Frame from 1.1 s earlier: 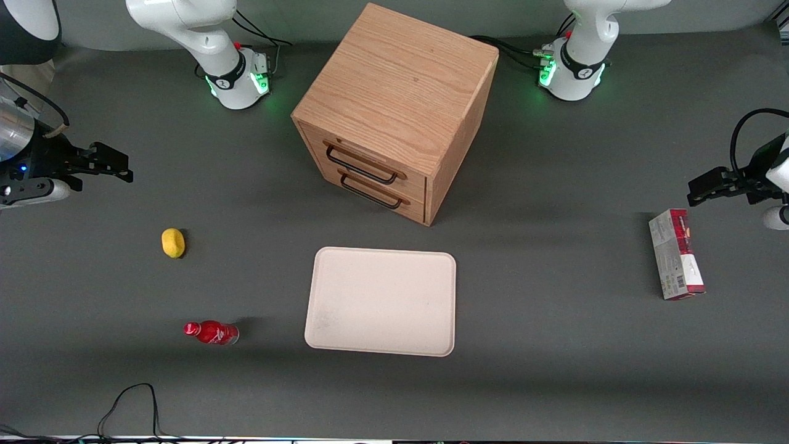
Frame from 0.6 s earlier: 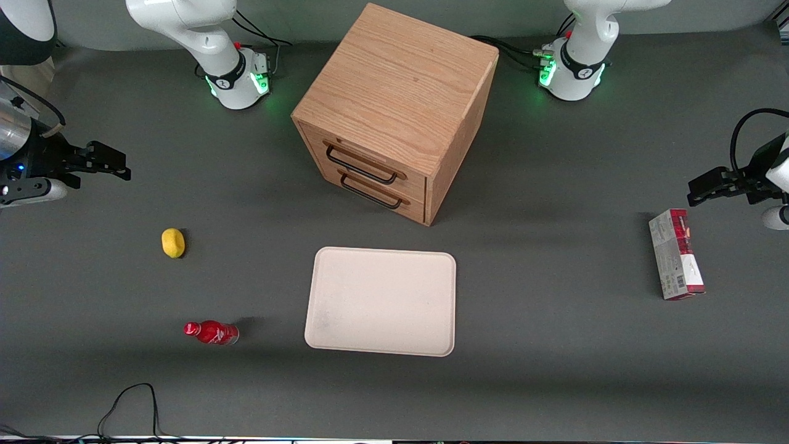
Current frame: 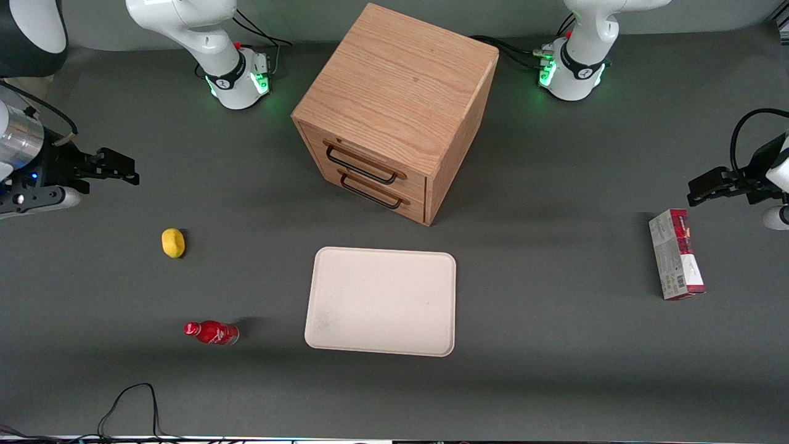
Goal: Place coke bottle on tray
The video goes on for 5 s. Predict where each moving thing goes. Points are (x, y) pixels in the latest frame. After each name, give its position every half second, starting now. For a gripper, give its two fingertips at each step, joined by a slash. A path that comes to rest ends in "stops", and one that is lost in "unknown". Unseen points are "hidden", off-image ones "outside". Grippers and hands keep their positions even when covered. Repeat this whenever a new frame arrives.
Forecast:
red coke bottle: (213, 333) (213, 333) (213, 333) (213, 333) (213, 333) (213, 333) (213, 333) (213, 333) (211, 330) (190, 299) (136, 248)
gripper: (91, 189)/(136, 180) (94, 202)/(140, 193) (119, 279)/(165, 270) (133, 309)/(178, 301) (163, 337)/(203, 331) (168, 340)/(207, 334) (175, 336)/(212, 331) (191, 331)/(209, 329) (194, 331)/(207, 329) (168, 299)/(182, 297) (101, 240)/(117, 238)

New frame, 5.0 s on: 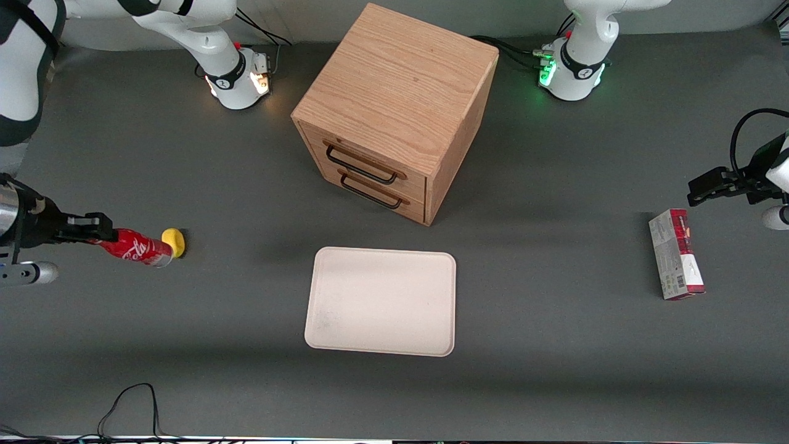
red coke bottle: (136, 248) (202, 279) (265, 310) (295, 322) (312, 321) (316, 318) stops
gripper: (101, 240)/(117, 238) (139, 252)/(154, 252) (244, 300)/(257, 303) (277, 314)/(289, 318) (297, 313)/(308, 318) (299, 309)/(311, 313) (294, 306)/(317, 315) (286, 305)/(321, 318) (237, 272)/(278, 278) (157, 215)/(200, 212) (112, 175)/(157, 167)

